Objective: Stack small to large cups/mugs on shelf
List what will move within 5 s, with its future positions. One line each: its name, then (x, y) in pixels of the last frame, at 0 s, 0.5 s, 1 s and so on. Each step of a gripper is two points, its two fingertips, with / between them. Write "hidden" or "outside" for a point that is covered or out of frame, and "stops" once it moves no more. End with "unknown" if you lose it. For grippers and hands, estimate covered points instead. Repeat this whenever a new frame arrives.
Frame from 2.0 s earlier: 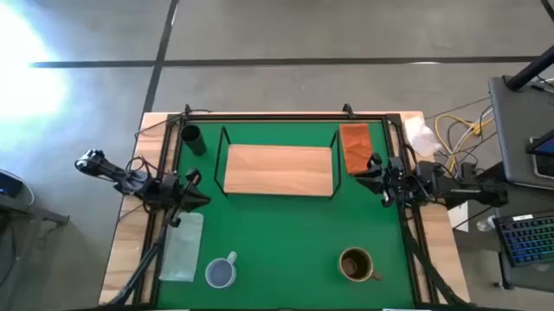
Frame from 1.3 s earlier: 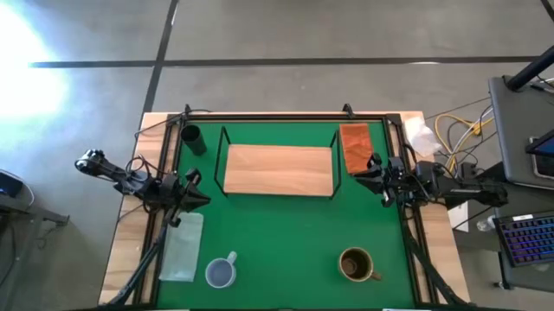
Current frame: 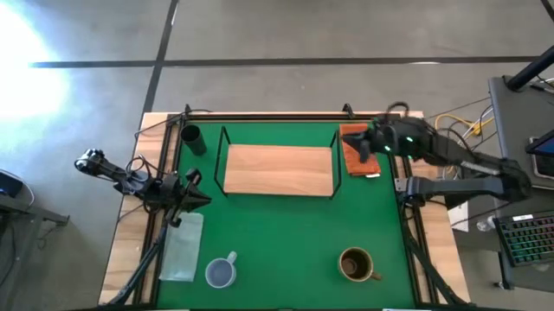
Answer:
robot's left gripper: (215, 204)/(215, 205) (208, 181)/(208, 182) (178, 146)/(177, 147) (154, 102)/(155, 103) (152, 154)/(150, 155) (107, 230)/(106, 232) (125, 269)/(124, 271) (239, 151)/(239, 152) (210, 104)/(210, 104) (221, 86)/(221, 85) (185, 84)/(185, 84)
robot's right gripper: (340, 138)/(341, 136) (306, 82)/(308, 80) (357, 129)/(359, 127) (355, 140)/(358, 138) (354, 144)/(358, 140) (350, 139)/(353, 136) (349, 133)/(351, 130) (352, 128)/(355, 125) (352, 122)/(355, 119) (354, 117)/(356, 114) (354, 117)/(356, 114)

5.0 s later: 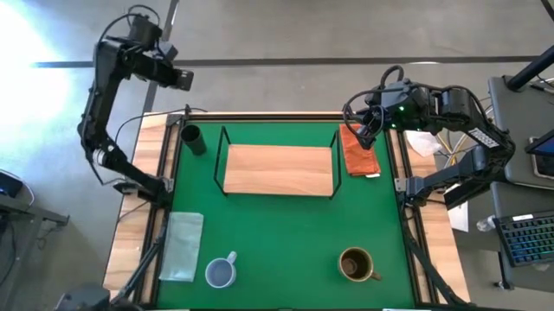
small black cup: (194, 140) (194, 140) (194, 140) (194, 140) (195, 141) (212, 146) (233, 152) (254, 157) (242, 162) (244, 163) (246, 164)
robot's left gripper: (185, 84)/(185, 84) (182, 112)/(182, 112) (184, 126)/(187, 128) (186, 123)/(194, 128) (184, 127)/(190, 131) (185, 118)/(185, 118) (213, 106)/(213, 106) (245, 144)/(245, 144) (234, 151)/(234, 151) (239, 151)/(239, 151) (238, 151)/(241, 154)
robot's right gripper: (354, 117)/(356, 114) (353, 117)/(356, 114) (352, 119)/(354, 116) (349, 116)/(351, 114) (349, 116)/(351, 114) (349, 116)/(351, 114) (349, 115)/(352, 112) (342, 131)/(344, 129) (328, 150)/(330, 148) (327, 154)/(329, 151) (327, 154)/(333, 148)

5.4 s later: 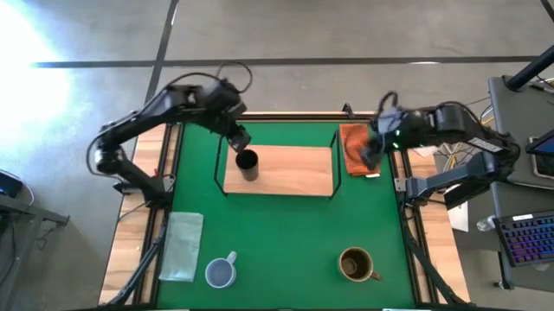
brown mug: (357, 264) (357, 264) (357, 264) (356, 262) (353, 260) (341, 224) (302, 183) (296, 176) (289, 169) (285, 164) (283, 163)
robot's left gripper: (244, 133)/(248, 138) (238, 182)/(240, 188) (245, 187)/(247, 193) (244, 187)/(246, 192) (244, 187)/(246, 192) (244, 183)/(247, 189) (229, 185)/(233, 190) (227, 192)/(231, 197) stops
robot's right gripper: (355, 152)/(361, 146) (376, 219)/(380, 212) (366, 260)/(369, 253) (358, 259)/(362, 253) (355, 250)/(356, 249) (340, 212)/(340, 211) (304, 171)/(304, 170) (289, 162)/(289, 160) (285, 154)/(285, 153) stops

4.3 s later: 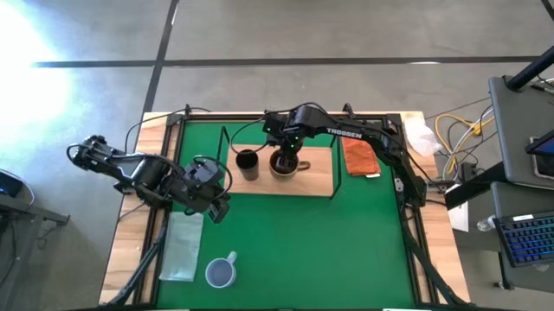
light blue mug: (221, 271) (221, 271) (221, 271) (221, 271) (221, 271) (220, 271) (223, 268) (239, 216) (280, 166) (314, 154) (318, 154)
robot's left gripper: (226, 191)/(230, 196) (227, 190)/(230, 195) (224, 188)/(227, 193) (208, 232)/(210, 238) (205, 264)/(208, 270) (207, 267)/(211, 272) (218, 264)/(218, 264) (222, 208)/(222, 208) (279, 143)/(279, 143) (317, 142)/(317, 142) (318, 137)/(318, 137)
robot's right gripper: (285, 155)/(285, 154) (284, 156)/(285, 152) (288, 149)/(290, 141) (317, 120)/(322, 111) (329, 117)/(334, 109) (325, 126)/(331, 118) (333, 126)/(339, 118) (358, 135)/(363, 130) (356, 149)/(360, 146) (371, 126)/(373, 125) (370, 123)/(372, 122)

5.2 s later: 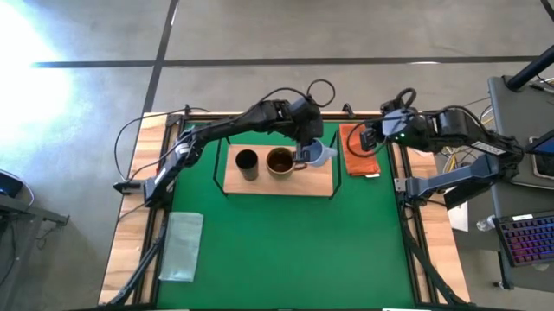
robot's right gripper: (366, 124)/(369, 123) (365, 124)/(368, 123) (361, 126)/(364, 125) (351, 146)/(352, 146) (335, 155)/(335, 155) (331, 157)/(332, 153) (330, 154)/(332, 148) (358, 160)/(362, 156) (352, 159)/(356, 156) stops

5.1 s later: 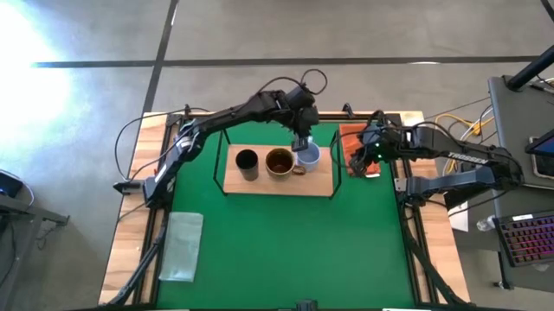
light blue mug: (308, 155) (308, 155) (312, 162) (312, 163) (313, 163) (313, 163) (313, 163) (313, 163) (315, 166) (319, 168) (324, 178)
robot's left gripper: (311, 129)/(311, 134) (301, 134)/(302, 138) (315, 142)/(315, 145) (310, 129)/(311, 133) (292, 137)/(293, 141) (291, 128)/(292, 132) (265, 140)/(267, 145) (241, 153)/(244, 157) (226, 163)/(229, 167) stops
robot's right gripper: (351, 155)/(355, 152) (352, 152)/(356, 149) (353, 151)/(356, 148) (353, 151)/(356, 148) (353, 149)/(354, 148) (346, 143)/(347, 142) (320, 145)/(322, 139) (313, 148)/(312, 143) (310, 155)/(309, 150) (311, 154)/(310, 152) (316, 158)/(316, 154)

